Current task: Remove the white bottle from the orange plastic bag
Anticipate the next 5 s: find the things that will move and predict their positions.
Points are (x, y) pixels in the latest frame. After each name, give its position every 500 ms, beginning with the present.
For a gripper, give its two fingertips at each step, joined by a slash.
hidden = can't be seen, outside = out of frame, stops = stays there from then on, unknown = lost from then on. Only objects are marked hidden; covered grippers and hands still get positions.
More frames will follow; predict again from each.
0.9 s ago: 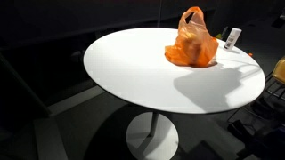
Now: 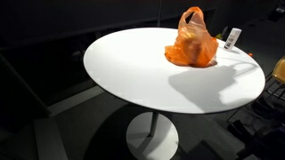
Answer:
black robot gripper: (269, 19)/(275, 21) (249, 10)/(257, 12) (229, 17)/(237, 19) (217, 24)/(225, 26) (211, 27)/(220, 29) (206, 31)/(214, 33) (203, 33)/(210, 36) (201, 33)/(206, 36) (198, 32)/(203, 35) (199, 28)/(204, 31) (202, 23)/(207, 26)

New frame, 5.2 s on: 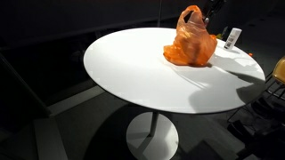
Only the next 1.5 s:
small white bottle: (204, 25) (209, 29) (213, 34) (216, 37)
black robot gripper: (203, 21)/(208, 24) (206, 25)/(212, 28) (210, 29)/(216, 32) (214, 32)/(220, 35)

